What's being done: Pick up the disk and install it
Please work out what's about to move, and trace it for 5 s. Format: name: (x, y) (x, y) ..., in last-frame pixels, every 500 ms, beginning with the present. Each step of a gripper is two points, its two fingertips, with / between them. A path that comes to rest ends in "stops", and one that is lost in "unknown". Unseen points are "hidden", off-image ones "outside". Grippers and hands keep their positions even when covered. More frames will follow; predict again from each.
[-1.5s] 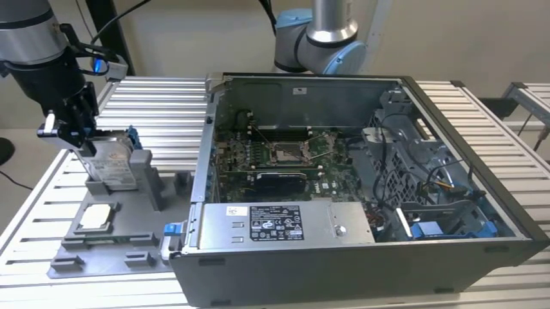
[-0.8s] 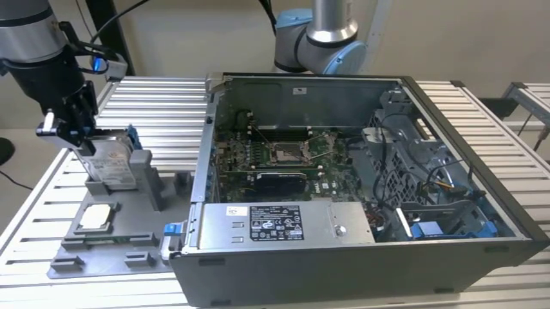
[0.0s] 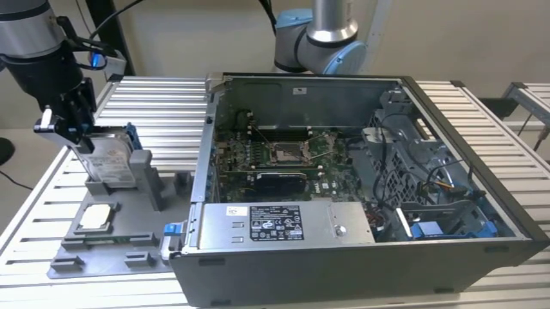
hard disk in blue caddy: (110, 156) (108, 154) (107, 151) (106, 147) (104, 144) (102, 141) (101, 138) (99, 136) (97, 132) (94, 127) (90, 119)
gripper: (91, 146)/(91, 146) (90, 143)/(90, 143) (88, 140)/(88, 140) (86, 136)/(86, 136) (84, 132)/(84, 132) (82, 129)/(82, 129) (80, 125)/(80, 125) (79, 123)/(79, 123) (77, 119)/(77, 119) (73, 113)/(73, 113) (67, 101)/(67, 101)

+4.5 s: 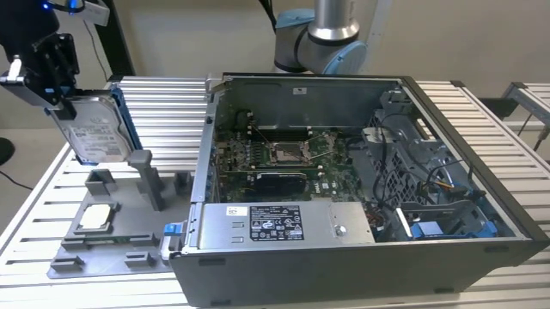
hard disk in blue caddy: (94, 127) (90, 119) (87, 111) (83, 103) (80, 95) (76, 86) (72, 77) (68, 68) (65, 58) (65, 58) (70, 58)
gripper: (73, 113)/(73, 113) (67, 101)/(67, 101) (63, 93)/(63, 93) (59, 85)/(59, 85) (54, 77)/(54, 77) (49, 67)/(49, 67) (42, 55)/(42, 55) (36, 44)/(36, 44) (32, 35)/(32, 35) (32, 35)/(32, 35) (38, 35)/(38, 35)

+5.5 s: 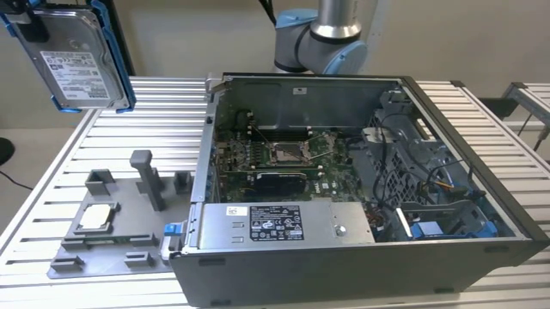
hard disk in blue caddy: (77, 58) (90, 59) (102, 59) (115, 59) (129, 59) (145, 59) (160, 59) (176, 59) (193, 59) (209, 59) (226, 59)
gripper: (48, 35)/(48, 35) (61, 36)/(61, 36) (75, 36)/(75, 36) (89, 36)/(89, 36) (105, 36)/(105, 36) (122, 36)/(122, 36) (139, 36)/(139, 36) (156, 36)/(156, 36) (174, 37)/(174, 37) (192, 37)/(192, 37) (209, 37)/(209, 37)

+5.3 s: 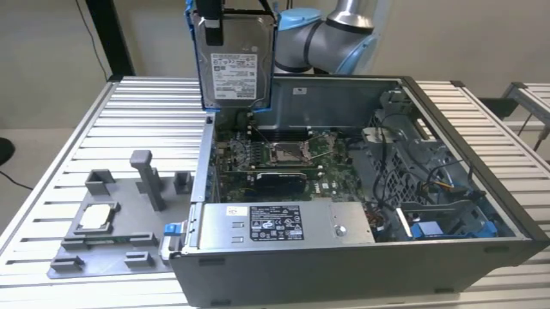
hard disk in blue caddy: (236, 59) (251, 60) (266, 60) (281, 60) (297, 60) (312, 60) (327, 60) (342, 60) (357, 60) (371, 60) (385, 61)
gripper: (219, 37)/(219, 37) (236, 37)/(236, 37) (252, 37)/(252, 37) (268, 38)/(268, 38) (284, 38)/(284, 38) (300, 38)/(300, 38) (316, 38)/(316, 38) (332, 39)/(332, 39) (348, 39)/(348, 39) (364, 39)/(364, 39) (378, 39)/(378, 39)

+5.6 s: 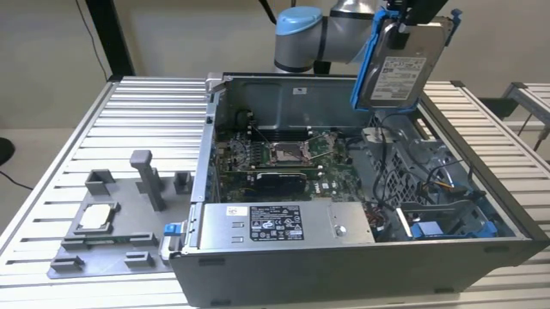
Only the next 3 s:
hard disk in blue caddy: (401, 61) (406, 62) (411, 62) (414, 64) (415, 66) (417, 68) (419, 70)
gripper: (394, 40)/(394, 40) (405, 40)/(405, 40) (405, 40)/(405, 40) (407, 42)/(407, 42) (410, 45)/(410, 45) stops

